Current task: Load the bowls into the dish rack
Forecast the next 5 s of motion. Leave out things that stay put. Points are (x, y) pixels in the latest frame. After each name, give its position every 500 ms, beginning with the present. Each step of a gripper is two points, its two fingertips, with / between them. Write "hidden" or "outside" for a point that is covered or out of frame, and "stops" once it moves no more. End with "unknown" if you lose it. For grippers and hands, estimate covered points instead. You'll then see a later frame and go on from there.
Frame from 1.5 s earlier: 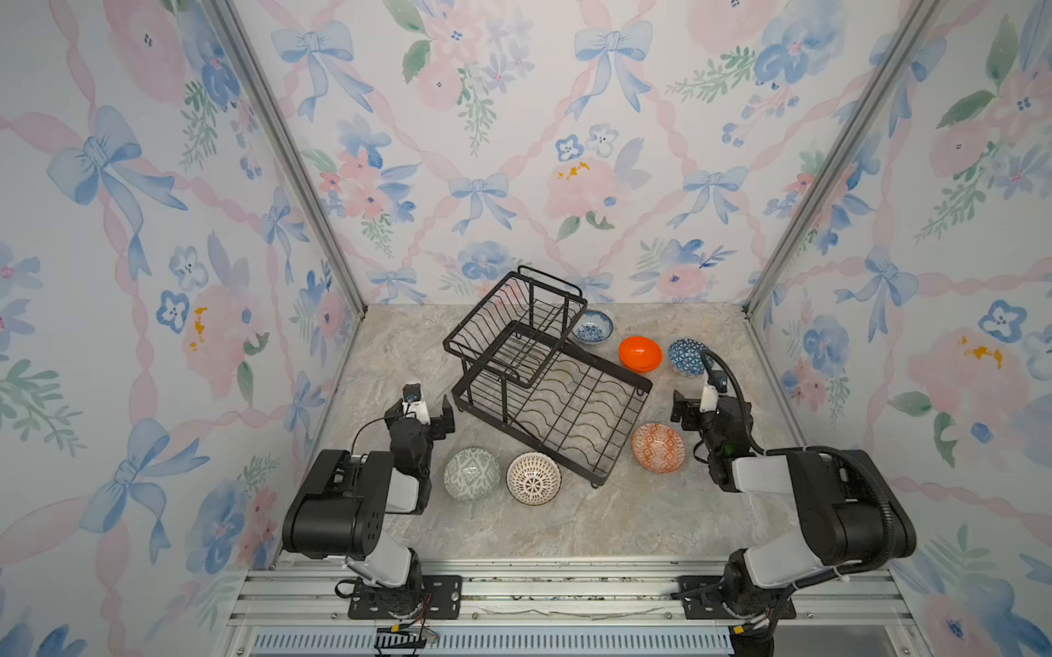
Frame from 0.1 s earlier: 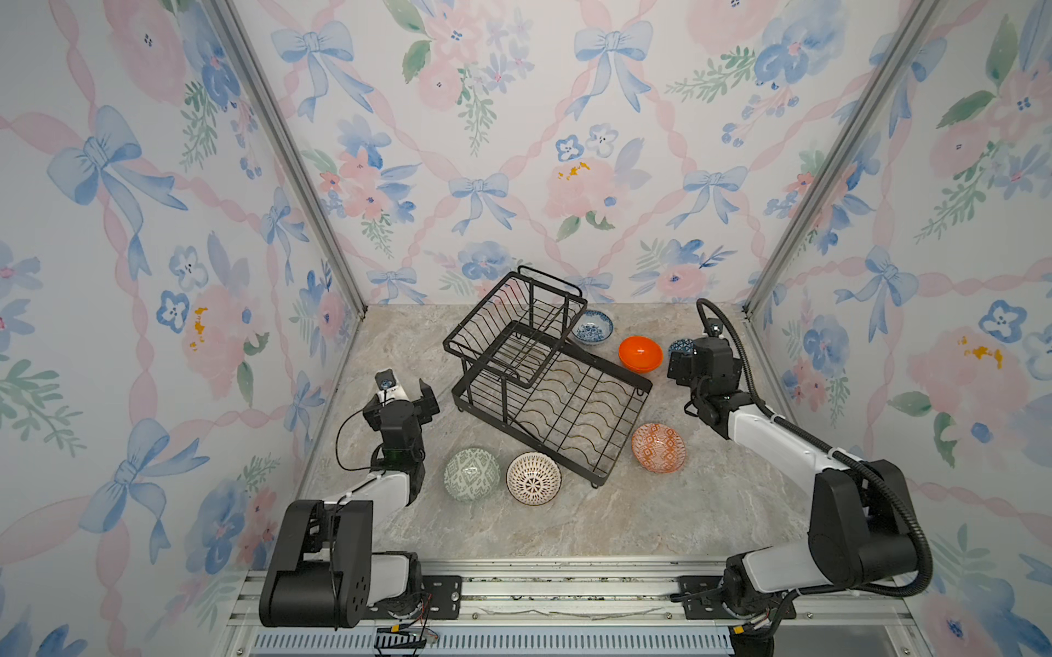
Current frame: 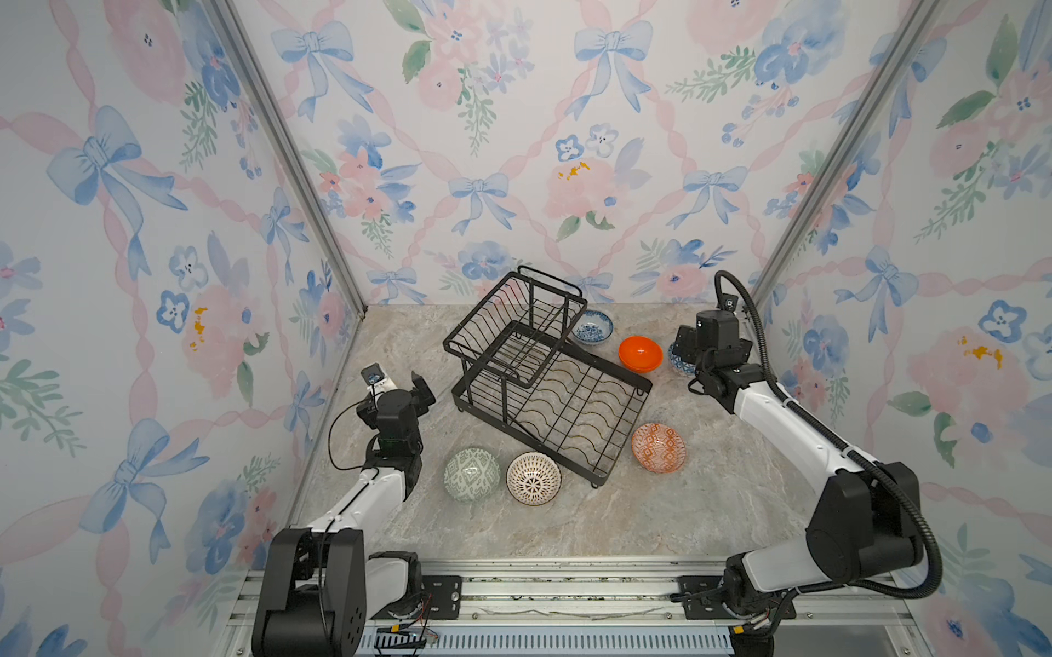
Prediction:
black wire dish rack: (542, 374) (542, 374) (542, 374) (540, 374) (534, 372) (514, 368) (493, 361) (474, 354) (470, 353) stops
robot's left gripper: (374, 394)/(414, 375) (397, 442)/(429, 414) (414, 434)/(441, 403) (422, 436)/(448, 405) (419, 437)/(446, 407) (418, 434)/(445, 404) (419, 440)/(444, 409) (423, 440)/(448, 410) (426, 444)/(451, 414) stops
robot's right gripper: (686, 334)/(730, 344) (633, 373)/(673, 382) (613, 399)/(651, 410) (614, 396)/(643, 404) (614, 407)/(638, 412) (594, 402)/(617, 405) (566, 392)/(587, 394) (547, 374)/(570, 376) (557, 394)/(584, 397) (542, 418)/(563, 421) (547, 418)/(555, 418)

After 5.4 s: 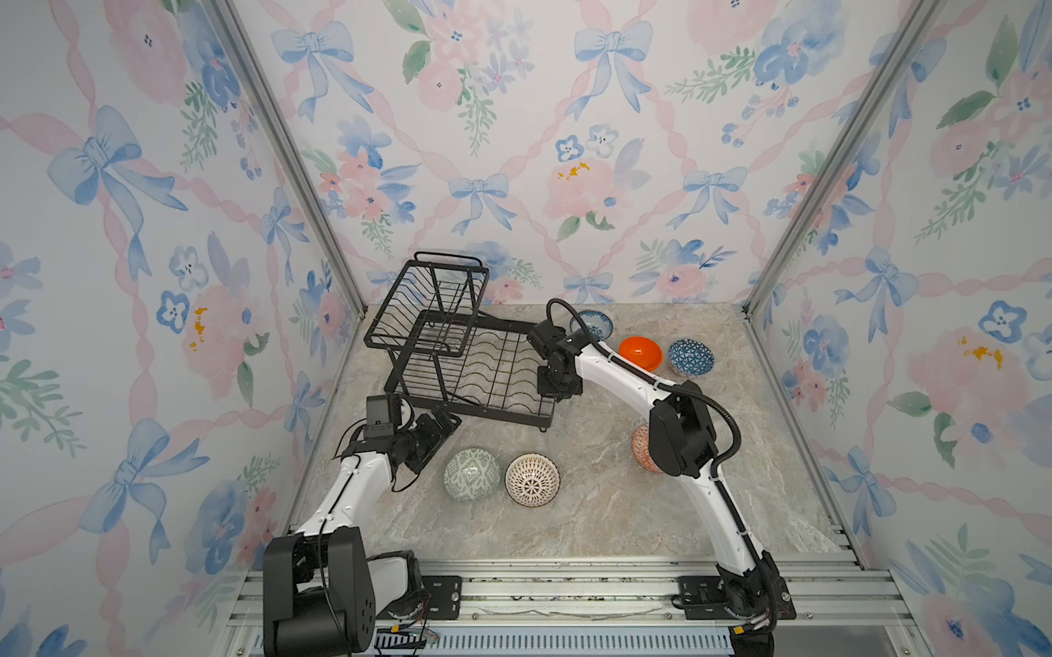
blue and white floral bowl: (592, 327) (592, 327) (592, 327) (592, 327) (592, 327) (592, 327) (592, 327) (592, 326) (596, 318) (621, 301) (692, 361)
robot's left gripper: (435, 451)/(459, 422) (436, 452)/(459, 423) (434, 450)/(459, 421) (433, 450)/(457, 421) (448, 425)/(476, 403) (496, 399)/(530, 391) (520, 391)/(556, 384) (525, 384)/(559, 377) (527, 377)/(562, 370) (529, 371)/(564, 364) (548, 365)/(584, 361)
robot's right gripper: (552, 393)/(557, 393) (563, 372)/(565, 372) (569, 365)/(571, 365) (568, 362)/(582, 362) (585, 316)/(611, 324) (612, 311)/(629, 322) (604, 320)/(617, 330) (601, 328)/(609, 333) (604, 330)/(606, 332) (638, 305)/(640, 306) (710, 373)/(713, 375)

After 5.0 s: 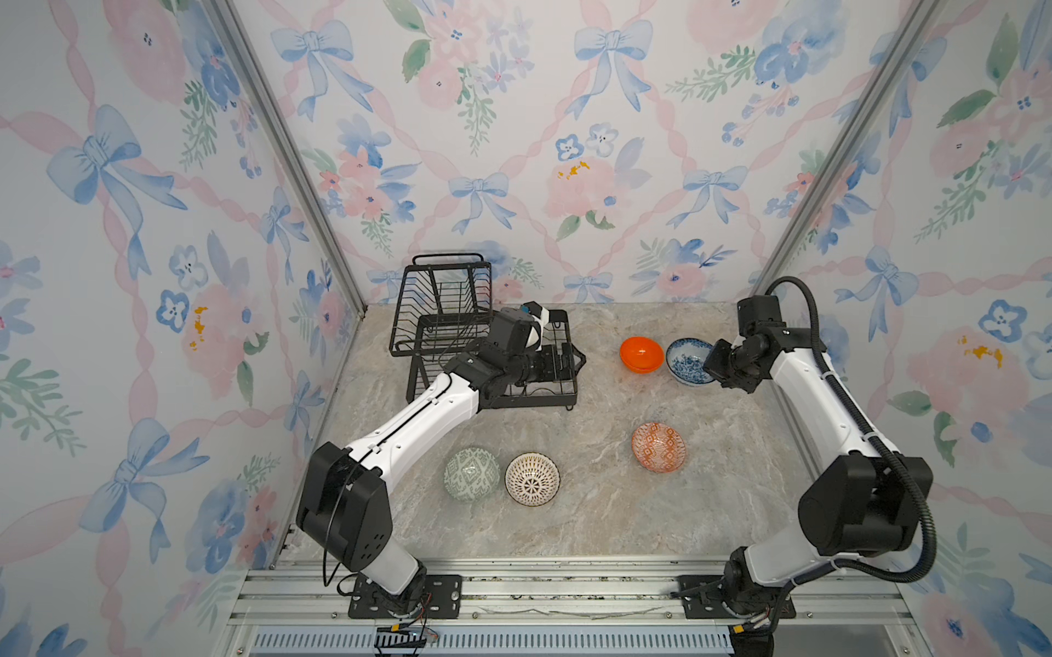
blue and white floral bowl: (692, 361) (699, 393) (703, 414) (703, 417) (703, 417) hidden hidden hidden hidden hidden hidden
robot's left gripper: (548, 365)/(584, 361) (569, 383)/(606, 378) (569, 380)/(607, 373) (574, 359)/(612, 356) (524, 311)/(566, 308) (386, 340)/(424, 315) (378, 429)/(400, 391) (397, 446)/(413, 408) (401, 432)/(418, 396) (406, 411)/(414, 396) (410, 402)/(415, 395)
robot's right gripper: (710, 373)/(713, 375) (723, 414)/(726, 415) (720, 428)/(724, 431) (711, 410)/(738, 429) (634, 409)/(675, 420) (597, 419)/(637, 425) (587, 409)/(629, 411) (592, 406)/(634, 405) (612, 400)/(656, 402) stops

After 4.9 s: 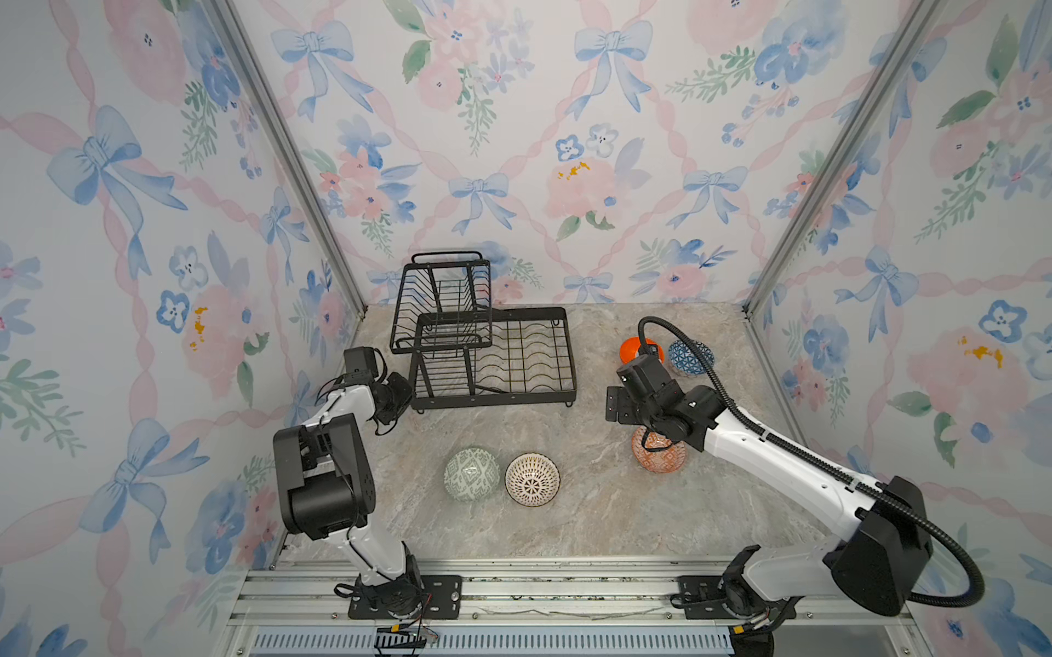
black wire dish rack: (480, 333) (490, 329) (497, 326) (498, 325) (500, 325) (501, 325) (503, 326) (509, 330) (515, 334) stops
robot's left gripper: (410, 403)/(415, 396) (417, 394)/(422, 389) (428, 391)/(431, 389) (428, 397)/(441, 387) (421, 403)/(449, 378) (422, 408)/(450, 382) (424, 415)/(451, 389) (425, 426)/(453, 399) (429, 429)/(457, 403) (440, 450)/(469, 424) (446, 470)/(480, 447)
robot's right gripper: (611, 399)/(655, 401) (613, 396)/(656, 399) (620, 388)/(661, 396) (583, 358)/(619, 363) (576, 358)/(602, 362) (583, 360)/(594, 362) (592, 369)/(596, 370) (606, 385)/(608, 385) (597, 367)/(635, 372) (606, 387)/(645, 395) (604, 427)/(644, 433)

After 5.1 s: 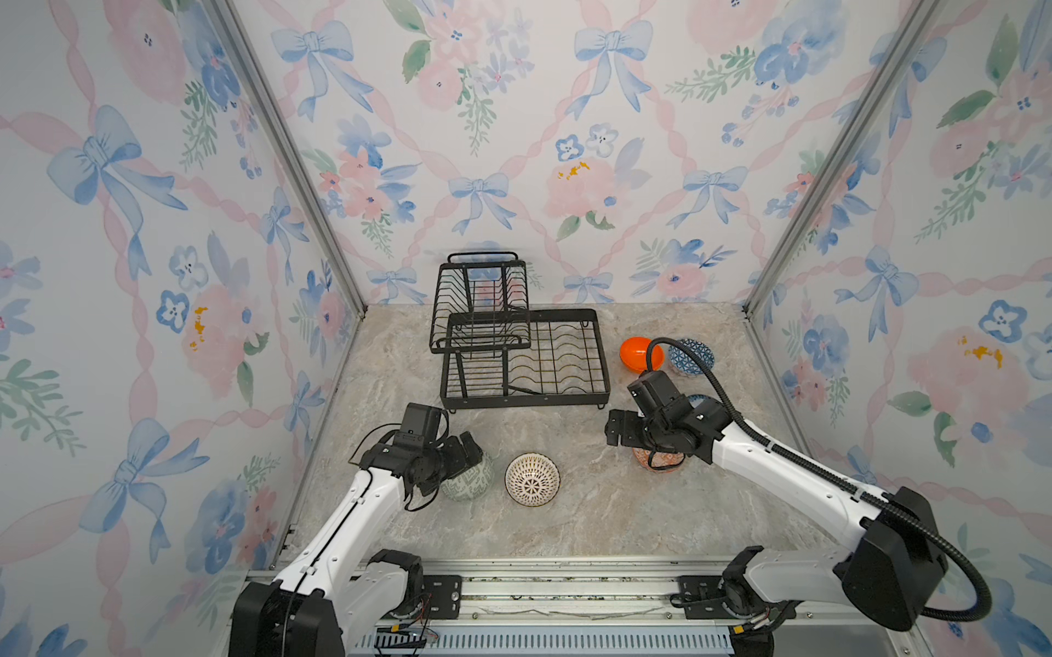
green patterned bowl: (472, 475) (472, 475) (472, 475) (472, 475) (476, 473) (479, 472) (481, 463) (482, 448) (483, 412) (517, 363) (562, 314)
robot's left gripper: (445, 477)/(480, 454) (438, 473)/(475, 448) (443, 470)/(474, 450) (440, 483)/(466, 467) (449, 480)/(458, 475) (453, 483)/(461, 479) (457, 483)/(460, 482) (459, 462)/(460, 461) (460, 427)/(461, 426) (492, 364)/(494, 363) (532, 293)/(533, 293)
robot's right gripper: (606, 430)/(646, 435) (616, 425)/(657, 432) (620, 427)/(662, 434) (627, 426)/(670, 434) (629, 428)/(671, 437) (629, 425)/(670, 434) (629, 423)/(671, 432) (632, 413)/(674, 421) (622, 357)/(665, 363) (618, 313)/(657, 327) (627, 257)/(658, 287)

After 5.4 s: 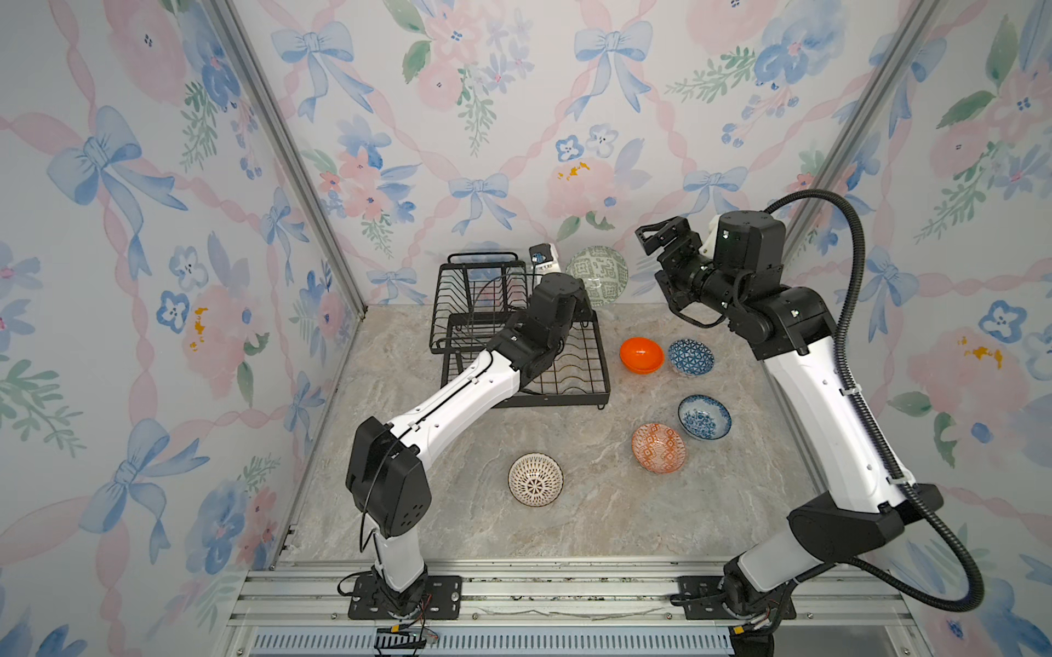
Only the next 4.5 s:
green patterned bowl: (598, 274) (618, 273) (620, 284) (617, 285) (614, 281) (613, 283) (617, 288) (607, 305) (582, 314) (557, 319)
robot's left gripper: (569, 280)/(570, 279) (593, 278)/(594, 278) (597, 292)/(599, 291) (592, 290)/(593, 289) (594, 289)/(595, 288) (589, 286)/(599, 285) (548, 291)/(599, 284) (502, 316)/(553, 312) (475, 325)/(524, 323) (474, 321)/(520, 320)
robot's right gripper: (639, 230)/(657, 271) (636, 226)/(642, 271) (629, 229)/(631, 272) (625, 242)/(625, 269) (620, 250)/(619, 257) (612, 259)/(612, 262) (618, 254)/(618, 257) (600, 287)/(601, 289) (578, 287)/(580, 289) (551, 307)/(552, 308)

